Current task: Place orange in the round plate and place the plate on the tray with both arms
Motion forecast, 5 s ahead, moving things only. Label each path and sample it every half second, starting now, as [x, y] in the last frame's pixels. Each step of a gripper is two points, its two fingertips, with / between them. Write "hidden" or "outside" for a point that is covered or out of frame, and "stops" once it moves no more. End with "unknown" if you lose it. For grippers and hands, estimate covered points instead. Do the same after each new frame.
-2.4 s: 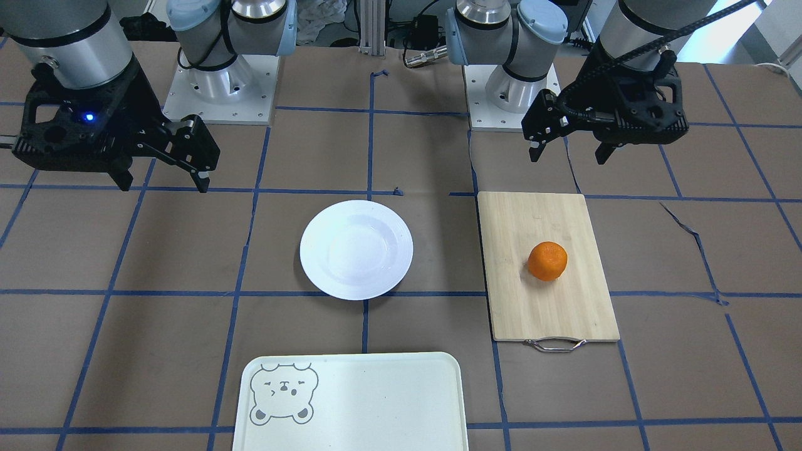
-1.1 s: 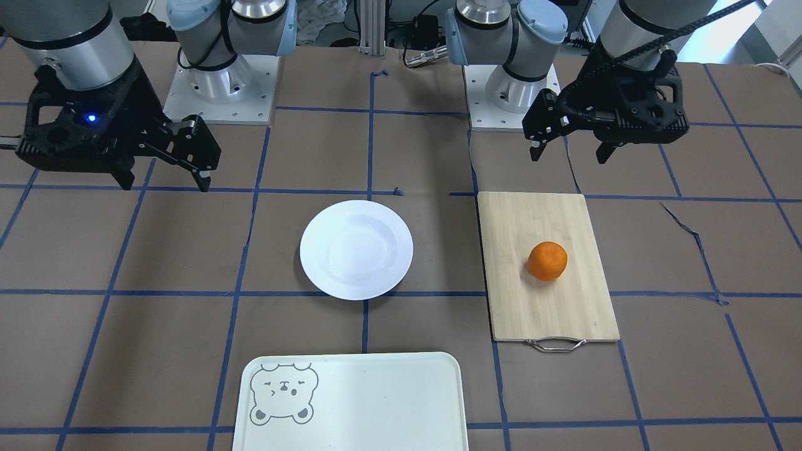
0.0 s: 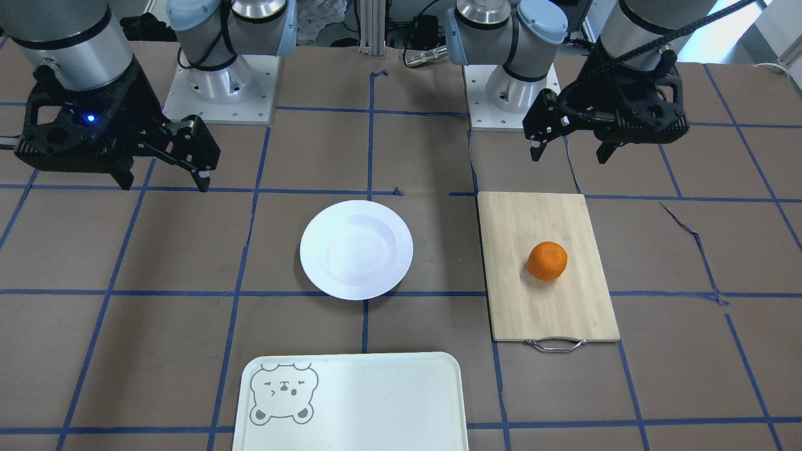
orange: [546, 261] [546, 261] [546, 261] [546, 261] [546, 261] [533, 258] [462, 243] [390, 228] [365, 226] [365, 231] [366, 236]
robot's left gripper: [597, 157]/[536, 156] [601, 159]/[541, 159] [600, 209]/[549, 211] [586, 243]/[540, 246] [570, 259]/[529, 260] [566, 267]/[532, 267] [498, 249]/[463, 251] [394, 221]/[360, 224] [386, 237]/[350, 239] [407, 238]/[361, 242] [468, 193]/[413, 197]
robot's right gripper: [204, 186]/[134, 184] [204, 186]/[134, 184] [204, 186]/[133, 184] [204, 187]/[134, 185] [205, 187]/[135, 185] [205, 188]/[135, 186] [205, 188]/[135, 186] [205, 188]/[135, 186] [205, 189]/[134, 188] [198, 194]/[125, 192] [222, 222]/[157, 221]

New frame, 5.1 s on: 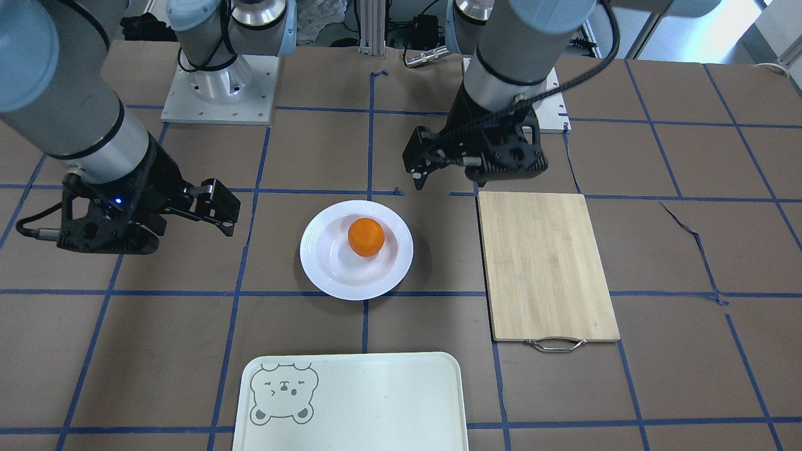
orange: [366, 237] [366, 237] [366, 237] [366, 237] [366, 237] [366, 237] [367, 251] [370, 274] [361, 331] [348, 398] [342, 433]
white round plate: [356, 249] [356, 249] [356, 249] [356, 249] [356, 249] [356, 249] [358, 256] [362, 268] [350, 319] [334, 384] [331, 421]
robot's left gripper: [478, 182]/[421, 186] [521, 154]/[463, 154] [560, 153]/[502, 154] [571, 150]/[512, 150] stops
robot's right gripper: [229, 228]/[166, 227] [277, 261]/[227, 262] [319, 266]/[279, 267] [326, 266]/[289, 268] [332, 256]/[297, 258] [342, 248]/[310, 251] [340, 248]/[326, 248] [337, 256]/[335, 255] [319, 288]/[316, 287] [299, 381]/[297, 380] [295, 437]/[293, 435]

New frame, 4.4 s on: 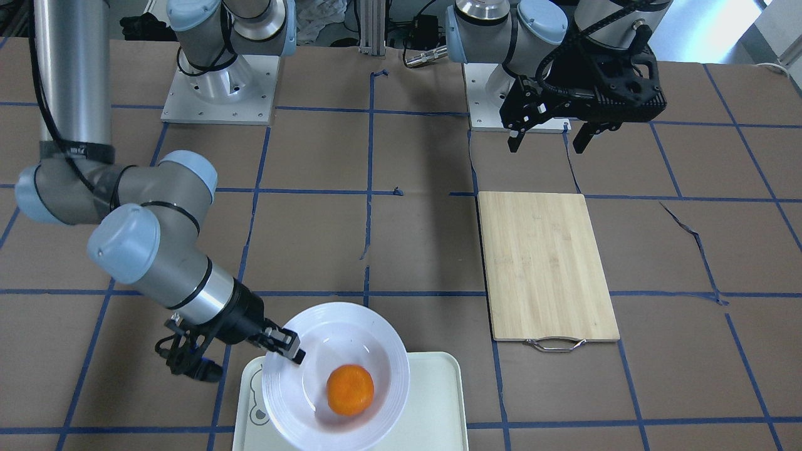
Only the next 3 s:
orange: [350, 390] [344, 425] [340, 450] hidden hidden hidden hidden
white round plate: [335, 376] [332, 413] [330, 439] stops
robot's right gripper: [302, 357]/[299, 356] [295, 436]/[292, 435] [296, 433]/[289, 428] [277, 421]/[239, 398] [231, 329]/[179, 308] [245, 208]/[182, 199] [229, 176]/[161, 171]

